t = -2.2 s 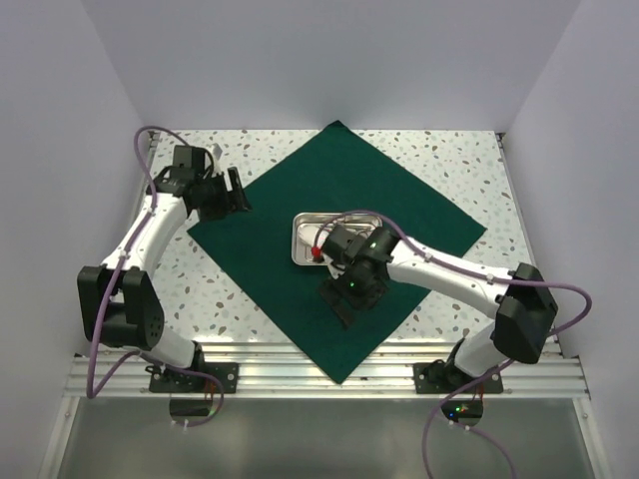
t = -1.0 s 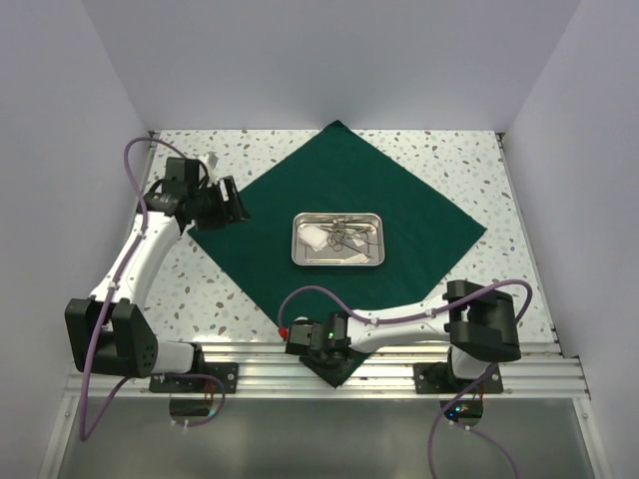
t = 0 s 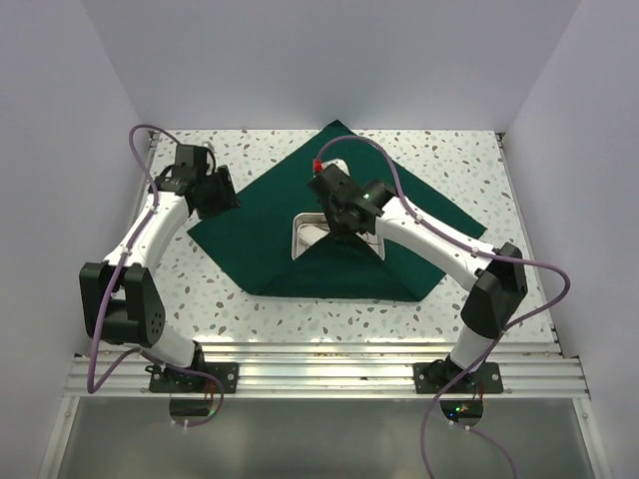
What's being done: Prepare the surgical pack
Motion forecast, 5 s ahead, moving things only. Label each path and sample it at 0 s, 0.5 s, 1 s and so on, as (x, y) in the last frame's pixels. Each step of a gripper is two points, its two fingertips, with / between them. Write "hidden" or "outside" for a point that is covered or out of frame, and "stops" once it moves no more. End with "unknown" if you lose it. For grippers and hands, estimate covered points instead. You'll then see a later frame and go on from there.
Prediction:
dark green surgical cloth: (336, 222) (336, 214) (336, 210) stops
robot's left gripper: (221, 212)/(239, 205) (226, 211)/(244, 205) (226, 217)/(245, 211) (224, 218)/(247, 210) (226, 218)/(250, 210) (228, 224)/(251, 216) stops
robot's right gripper: (341, 230)/(341, 230) (340, 167)/(340, 167) (337, 159)/(337, 159) (330, 169)/(333, 168) (328, 173)/(349, 169) (326, 185)/(346, 182) (335, 173)/(353, 171) (327, 183)/(342, 182) (331, 185)/(338, 185) (339, 178)/(339, 178) (331, 174)/(331, 174)

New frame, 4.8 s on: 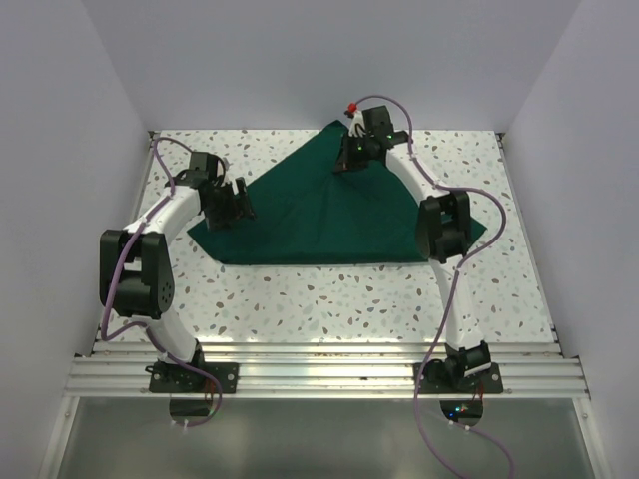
dark green surgical cloth: (336, 208) (336, 207) (336, 205) (336, 205) (336, 206) (336, 206) (337, 206) (339, 206) (350, 204) (360, 202) (362, 202)
robot's left gripper: (231, 227)/(255, 218) (231, 228)/(255, 219) (236, 237)/(256, 229) (231, 234)/(252, 226) (196, 228)/(224, 214) (178, 232)/(204, 215) (189, 238)/(207, 225) (207, 228)/(207, 228) (251, 184)/(251, 184) (301, 179)/(301, 179) (329, 177)/(329, 177)
robot's right gripper: (335, 170)/(335, 170) (332, 167)/(332, 167) (329, 144)/(329, 144) (327, 161)/(327, 161) (331, 172)/(331, 172) (330, 181)/(331, 181) (330, 179)/(331, 179) (328, 181)/(331, 181) (330, 172)/(351, 180) (407, 201)/(408, 201) (402, 233)/(402, 233)

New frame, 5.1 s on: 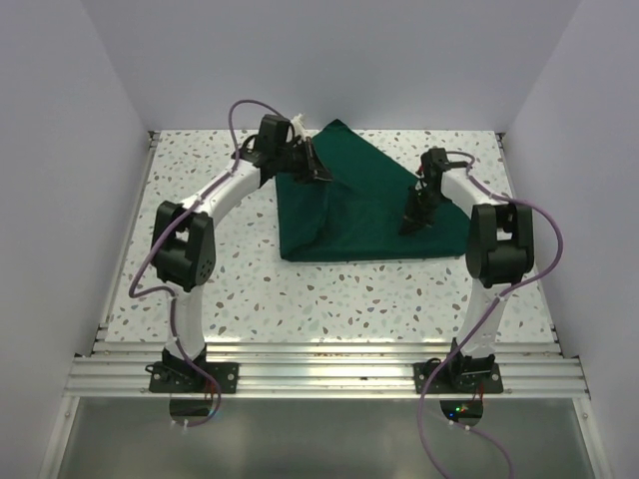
robot's left gripper: (332, 178)/(332, 178) (353, 190)/(353, 190) (362, 194)/(362, 194) (366, 207)/(366, 207) (369, 213)/(369, 213) (366, 215)/(377, 213) (342, 200)/(344, 200) (327, 217)/(329, 217) (294, 202)/(296, 202) (282, 203)/(284, 202) (284, 205)/(285, 204)
robot's right gripper: (401, 233)/(401, 233) (397, 237)/(397, 237) (396, 236)/(396, 236) (394, 236)/(394, 236) (393, 235)/(393, 235) (393, 235)/(393, 235) (395, 204)/(415, 210) (461, 212)/(484, 228) (465, 215)/(487, 231) (474, 220)/(481, 225) (458, 192)/(459, 192)

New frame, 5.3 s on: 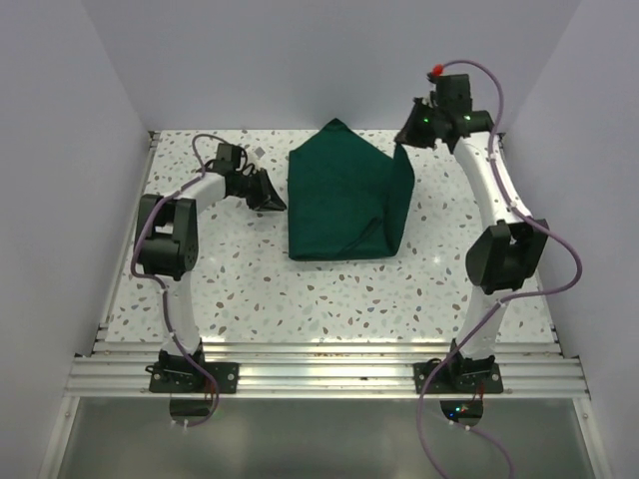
dark green surgical cloth: (347, 197) (339, 197) (337, 197) (337, 197) (336, 197) (336, 197) (336, 197) (336, 197) (336, 197) (336, 197) (331, 214)
robot's left gripper: (284, 208)/(286, 207) (286, 210)/(288, 209) (289, 211)/(291, 210) (288, 212)/(291, 210) (276, 208)/(281, 205) (313, 194)/(314, 193) (329, 204)/(329, 204) (323, 197)/(327, 195) (305, 175)/(306, 175) (309, 182)/(310, 182) (305, 194)/(305, 194)
robot's right gripper: (399, 140)/(399, 140) (319, 179)/(319, 179) (300, 199)/(300, 199) (299, 215)/(299, 215) (286, 222)/(304, 222) (350, 209)/(350, 209) (337, 242)/(337, 242) (337, 228)/(337, 228) (347, 165)/(347, 165) (355, 179)/(355, 179) (354, 192)/(354, 192)

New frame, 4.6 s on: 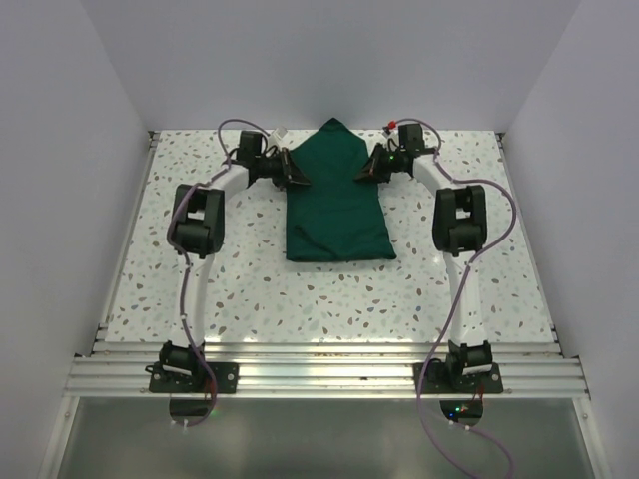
dark green surgical cloth: (336, 197) (331, 216) (325, 235) (323, 238) (323, 237) stops
robot's left gripper: (309, 182)/(310, 182) (305, 195)/(305, 195) (299, 220)/(299, 220) (295, 210)/(297, 208) (291, 202)/(292, 201) (286, 198)/(288, 196) (287, 206)/(289, 204) (283, 186)/(292, 179) (278, 172)/(291, 166) (291, 179)/(299, 176) (295, 174)/(295, 174)
robot's right gripper: (355, 180)/(355, 180) (354, 193)/(354, 193) (351, 231)/(351, 231) (351, 198)/(351, 198) (354, 203)/(354, 203) (365, 191)/(365, 192) (364, 226)/(364, 226) (359, 180)/(372, 188) (357, 178)/(371, 186) (354, 180)/(362, 183) (351, 176)/(351, 176)

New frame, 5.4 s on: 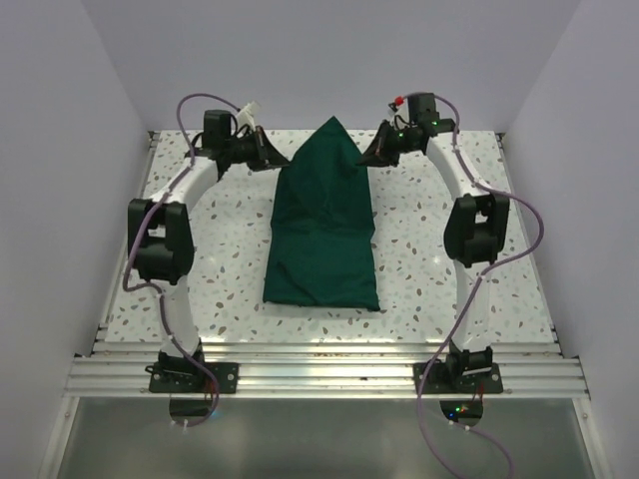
dark green surgical cloth: (323, 225) (323, 247) (322, 266) (322, 280) (323, 283) (323, 283) (323, 279) (318, 244) (316, 235) stops
robot's left gripper: (289, 163)/(289, 163) (278, 198)/(278, 198) (272, 235)/(272, 235) (271, 264)/(271, 264) (262, 270)/(270, 268) (258, 262)/(258, 262) (275, 272)/(276, 272) (275, 248)/(277, 246) (257, 247)/(265, 241) (255, 266)/(264, 259) (249, 264)/(258, 256)
robot's right gripper: (357, 165)/(357, 165) (366, 206)/(366, 206) (365, 257)/(365, 257) (366, 289)/(366, 289) (370, 288)/(388, 292) (388, 284)/(389, 284) (375, 286)/(376, 287) (359, 228)/(364, 230) (348, 174)/(367, 179) (294, 183)/(311, 183) (300, 194)/(315, 194)

